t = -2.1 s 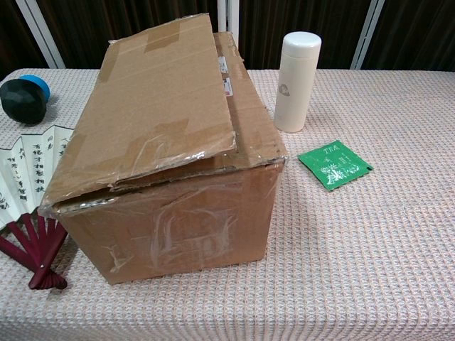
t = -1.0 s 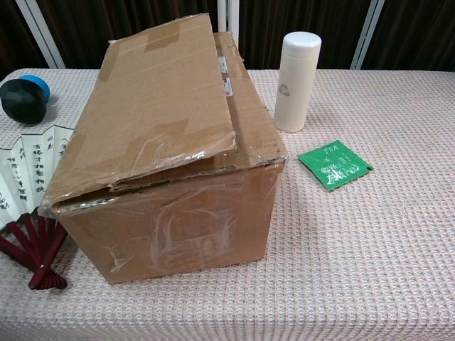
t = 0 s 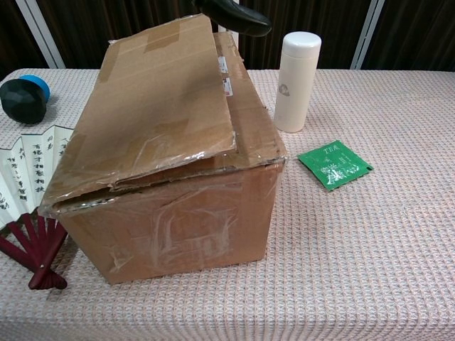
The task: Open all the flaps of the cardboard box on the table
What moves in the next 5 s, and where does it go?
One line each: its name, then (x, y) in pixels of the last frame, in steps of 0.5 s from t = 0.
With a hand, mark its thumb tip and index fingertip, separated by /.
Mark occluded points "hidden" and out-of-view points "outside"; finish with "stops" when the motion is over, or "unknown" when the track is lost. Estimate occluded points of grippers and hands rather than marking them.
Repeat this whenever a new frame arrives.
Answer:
left robot hand: (269, 27)/(284, 4) (255, 30)/(262, 46) (248, 58)/(256, 74) (232, 65)/(240, 78) (208, 43)/(218, 60) (179, 4)/(191, 30) outside outside outside outside outside

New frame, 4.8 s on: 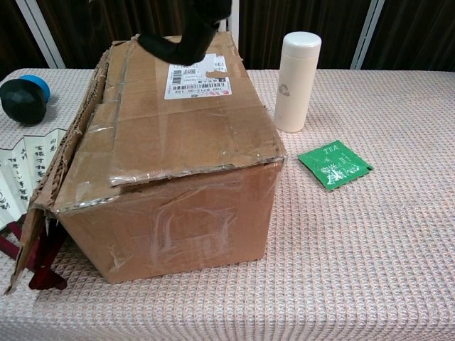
left robot hand: outside outside outside outside outside outside outside outside (78, 38)/(133, 30) (145, 62)/(182, 46) (162, 91)/(191, 74)
right robot hand: (139, 39)/(96, 26) (118, 98)/(98, 117) (121, 103)/(119, 135) (131, 43)/(129, 76) outside outside outside outside outside outside outside

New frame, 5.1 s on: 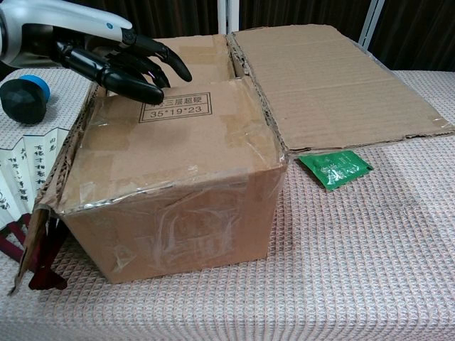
brown cardboard box: (172, 156) (177, 165) (177, 166) (177, 166) (177, 166) (177, 166) (177, 166) (177, 164) stops
left robot hand: (161, 97)/(190, 80) (159, 50)/(198, 45) outside outside (97, 67)/(134, 64) (53, 38)/(97, 11) (135, 103)/(179, 22) (152, 109)/(198, 17) (152, 99)/(203, 1) outside outside

